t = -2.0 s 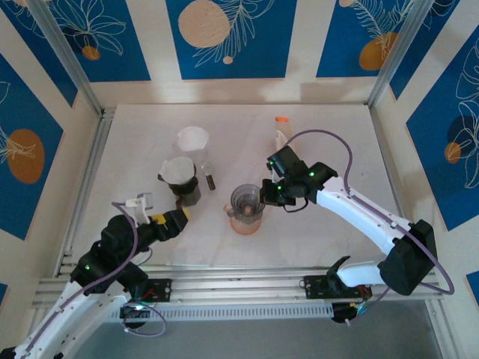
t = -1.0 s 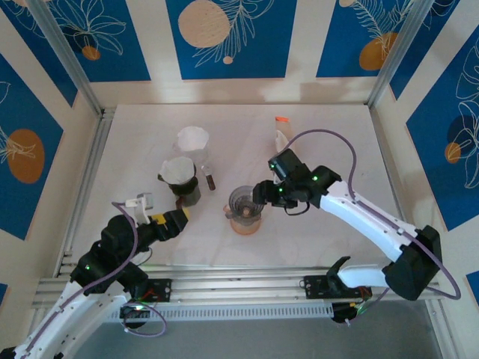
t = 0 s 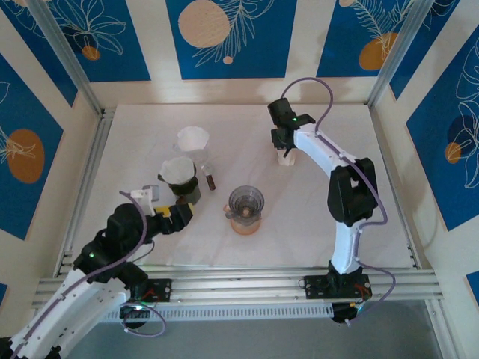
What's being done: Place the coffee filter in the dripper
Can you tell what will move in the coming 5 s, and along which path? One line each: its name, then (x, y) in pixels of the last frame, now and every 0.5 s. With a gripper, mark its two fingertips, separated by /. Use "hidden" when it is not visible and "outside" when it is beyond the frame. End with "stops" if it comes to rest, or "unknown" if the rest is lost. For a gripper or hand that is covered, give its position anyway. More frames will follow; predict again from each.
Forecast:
folded white paper coffee filter: (282, 144) (282, 143) (282, 143) (280, 144) (268, 170) (255, 200) (253, 201) (253, 200) (252, 199) stops
robot's left gripper: (171, 207)/(191, 205) (174, 205)/(194, 202) (174, 204)/(194, 201) (175, 204)/(195, 202) (174, 205)/(192, 204) (175, 205)/(192, 205) (189, 203)/(205, 204) (216, 198)/(231, 204) (213, 197)/(229, 202) stops
robot's right gripper: (284, 141)/(291, 140) (284, 137)/(290, 136) (286, 139)/(287, 139) (288, 139)/(289, 139) (277, 165)/(278, 165) (261, 192)/(262, 192) (264, 189)/(265, 190) (261, 188)/(264, 188) (250, 184)/(265, 181) (256, 193)/(270, 191) (259, 193)/(260, 193)

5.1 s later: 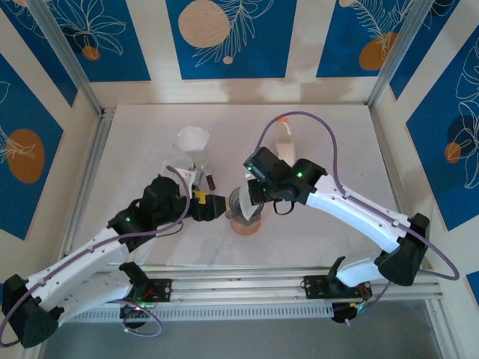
robot's left gripper: (211, 196)/(228, 200) (213, 197)/(231, 200) (217, 199)/(233, 202) (219, 201)/(232, 203) (219, 201)/(233, 204) (217, 199)/(233, 200) (216, 199)/(232, 200) (216, 199)/(232, 200) (218, 198)/(234, 198) stops
robot's right gripper: (258, 190)/(258, 190) (255, 195)/(255, 194) (255, 196)/(255, 196) (250, 198)/(256, 195) (254, 197)/(270, 190) (253, 200)/(269, 194) (250, 200)/(268, 194) (247, 204)/(265, 198) (247, 206)/(265, 200) (246, 206)/(264, 200) (247, 196)/(265, 190)

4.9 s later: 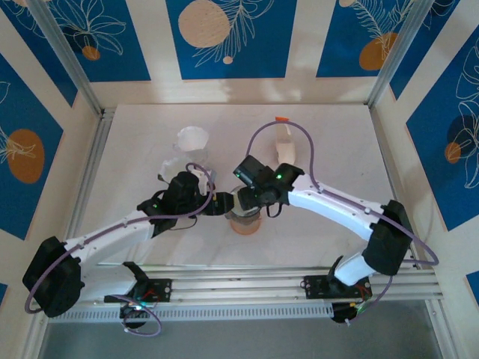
pot with dark lined dripper: (180, 182) (180, 182) (180, 182) (180, 182) (180, 182) (181, 182) (184, 182) (194, 187) (200, 189) stops
robot's left gripper: (220, 200)/(234, 200) (219, 200)/(236, 199) (195, 173)/(211, 172) (129, 172)/(136, 164) (151, 185)/(151, 185) (169, 185)/(169, 184) (177, 184)/(177, 183) (192, 191)/(192, 191) (174, 184)/(174, 184) (117, 182)/(140, 166) (126, 179)/(153, 174)
robot's right gripper: (247, 200)/(265, 194) (255, 187)/(275, 182) (267, 186)/(287, 183) (269, 191)/(288, 189) (272, 192)/(291, 190) (273, 191)/(292, 189) (273, 191)/(293, 189) (273, 191)/(292, 190) (273, 191)/(293, 189) (277, 187)/(307, 184) (290, 181)/(321, 184)

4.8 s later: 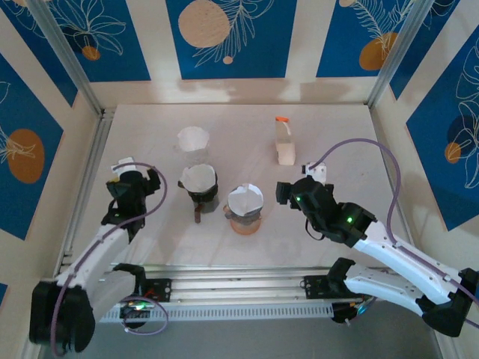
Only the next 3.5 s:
robot's left gripper: (119, 179)/(147, 170) (134, 174)/(161, 172) stops
robot's right gripper: (285, 183)/(315, 184) (297, 180)/(328, 184) (301, 178)/(329, 180) (306, 174)/(331, 174) (304, 169)/(328, 169) stops

